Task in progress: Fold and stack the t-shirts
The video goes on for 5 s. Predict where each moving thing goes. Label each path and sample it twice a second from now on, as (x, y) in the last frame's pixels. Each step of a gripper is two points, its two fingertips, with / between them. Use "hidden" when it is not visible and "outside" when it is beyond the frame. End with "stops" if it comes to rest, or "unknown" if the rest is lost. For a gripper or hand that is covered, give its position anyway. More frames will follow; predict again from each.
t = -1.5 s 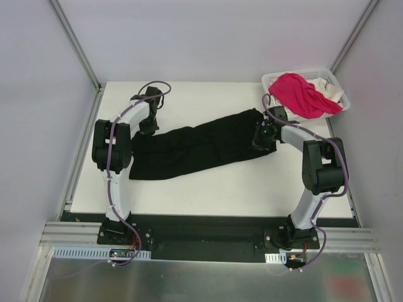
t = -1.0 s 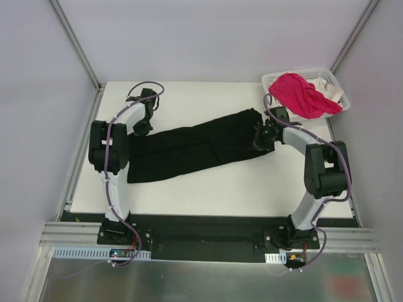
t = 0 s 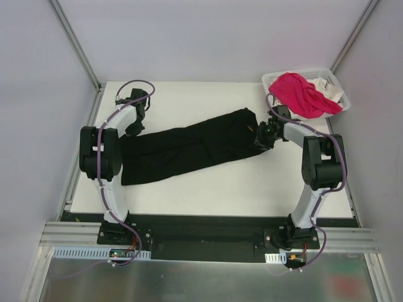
robot's left gripper: (129, 137)/(129, 137) (131, 137)/(131, 137) (132, 138)/(133, 137) (135, 137)/(135, 137) (135, 137)/(135, 137) (150, 134)/(156, 133) (153, 135)/(162, 134) (157, 133)/(158, 133) (157, 136)/(157, 136) (158, 144)/(158, 144) (153, 138)/(157, 137)
robot's right gripper: (251, 146)/(255, 148) (259, 146)/(259, 146) (256, 144)/(262, 148) (256, 143)/(263, 147) (260, 142)/(260, 142) (251, 146)/(253, 147) (252, 155)/(257, 158) (258, 152)/(261, 154) (258, 149)/(258, 149) (256, 142)/(257, 143) (250, 128)/(259, 132)

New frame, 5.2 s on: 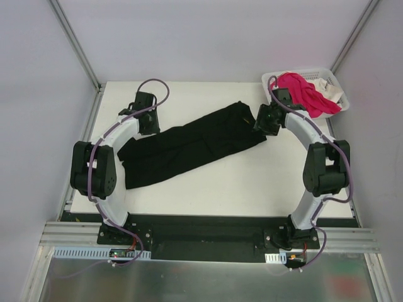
black t-shirt: (191, 147) (191, 147) (191, 147) (191, 147) (191, 147) (191, 147) (192, 147) (196, 147) (203, 147) (207, 153) (207, 155)
robot's left gripper: (152, 132)/(156, 132) (153, 131)/(163, 132) (155, 130)/(166, 131) (160, 135)/(171, 135) (162, 145)/(171, 148) (169, 154)/(175, 159) (172, 166)/(177, 171) (176, 166)/(179, 169) (195, 165)/(198, 169) (214, 171)/(216, 175) (217, 169)/(221, 176)
robot's right gripper: (253, 130)/(262, 133) (228, 125)/(236, 128) (229, 132)/(236, 135) (227, 127)/(235, 129) (229, 127)/(237, 130) (229, 126)/(237, 130) (230, 124)/(238, 128) (229, 122)/(238, 126) (227, 116)/(236, 120) (226, 121)/(235, 124) (230, 127)/(239, 130)

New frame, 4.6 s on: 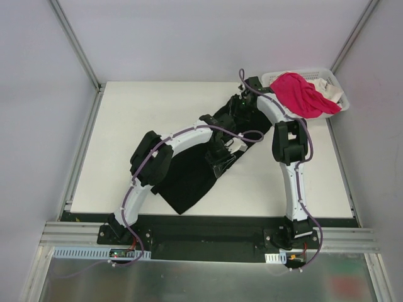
black t-shirt: (208, 155) (207, 155) (207, 156) (207, 156) (207, 156) (207, 156) (207, 157) (201, 154) (190, 151) (178, 150) (174, 150)
robot's left gripper: (216, 173)/(218, 176) (213, 166)/(219, 175) (194, 131)/(204, 140) (208, 102)/(218, 113) (202, 125)/(210, 134) (204, 135)/(208, 139) (203, 136)/(203, 136) (195, 133)/(195, 133) (166, 130)/(166, 130) (157, 134)/(157, 134) (152, 115)/(167, 115)
robot's right gripper: (225, 122)/(234, 125) (232, 124)/(242, 127) (247, 120)/(252, 122) (248, 136)/(255, 138) (249, 135)/(256, 137) (253, 136)/(260, 137) (258, 133)/(265, 134) (259, 134)/(267, 135) (257, 135)/(264, 136) (250, 140)/(256, 141) (223, 148)/(231, 149)

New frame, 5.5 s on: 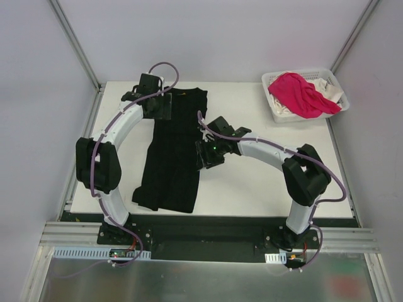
black t-shirt: (174, 150) (174, 150) (174, 150) (179, 149) (194, 149) (204, 150) (205, 150) (205, 150) (205, 150) (206, 151) (207, 154)
robot's left gripper: (153, 116)/(168, 117) (149, 111)/(165, 112) (149, 110)/(165, 111) (149, 112)/(166, 114) (149, 113)/(165, 114) (152, 117)/(168, 118) (167, 114)/(181, 115) (176, 105)/(190, 106) (180, 117)/(192, 117) (181, 117)/(193, 117) (182, 123)/(195, 126)
robot's right gripper: (198, 169)/(206, 167) (195, 168)/(203, 167) (188, 163)/(196, 162) (200, 161)/(201, 161) (217, 157)/(217, 157) (228, 157)/(230, 158) (232, 157)/(240, 158) (228, 152)/(235, 153) (222, 156)/(229, 155) (223, 152)/(231, 152) (226, 148)/(234, 148)

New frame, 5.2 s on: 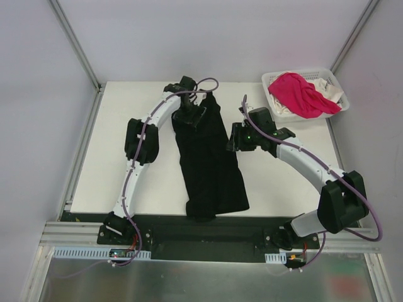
robot's left gripper: (186, 127)/(197, 132) (180, 132)/(193, 137) (166, 111)/(183, 113) (160, 123)/(177, 124) (159, 115)/(176, 113) (157, 119)/(174, 116) (154, 114)/(169, 109) (157, 120)/(172, 116) (156, 117)/(172, 113) (158, 117)/(174, 114) (160, 117)/(176, 115)
robot's right gripper: (227, 147)/(234, 147) (227, 158)/(235, 158) (229, 158)/(237, 157) (220, 144)/(227, 144) (229, 153)/(237, 153) (226, 150)/(234, 150) (228, 144)/(236, 145) (221, 124)/(228, 125) (218, 124)/(224, 125) (211, 126)/(215, 127) (214, 127)/(214, 127)

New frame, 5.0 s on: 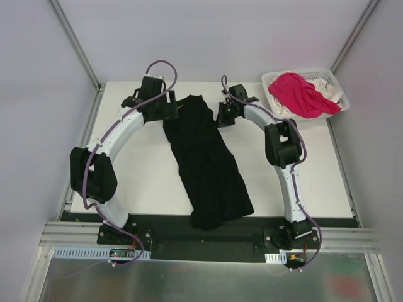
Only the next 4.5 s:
black t-shirt: (207, 162) (214, 158) (220, 157) stops
robot's left gripper: (160, 117)/(176, 115) (162, 119)/(178, 117) (164, 120)/(181, 119) (174, 125)/(191, 128) (177, 151)/(193, 156) (181, 167)/(198, 175) (184, 178)/(200, 188) (182, 194)/(198, 204) (183, 203)/(199, 214) (189, 201)/(205, 213)
robot's right gripper: (215, 126)/(215, 126) (228, 125)/(228, 125) (241, 126)/(242, 126) (245, 128)/(251, 130) (243, 158)/(249, 158) (247, 166)/(254, 166) (249, 175)/(256, 176) (245, 173)/(252, 174) (246, 178)/(254, 178) (247, 182)/(255, 182)

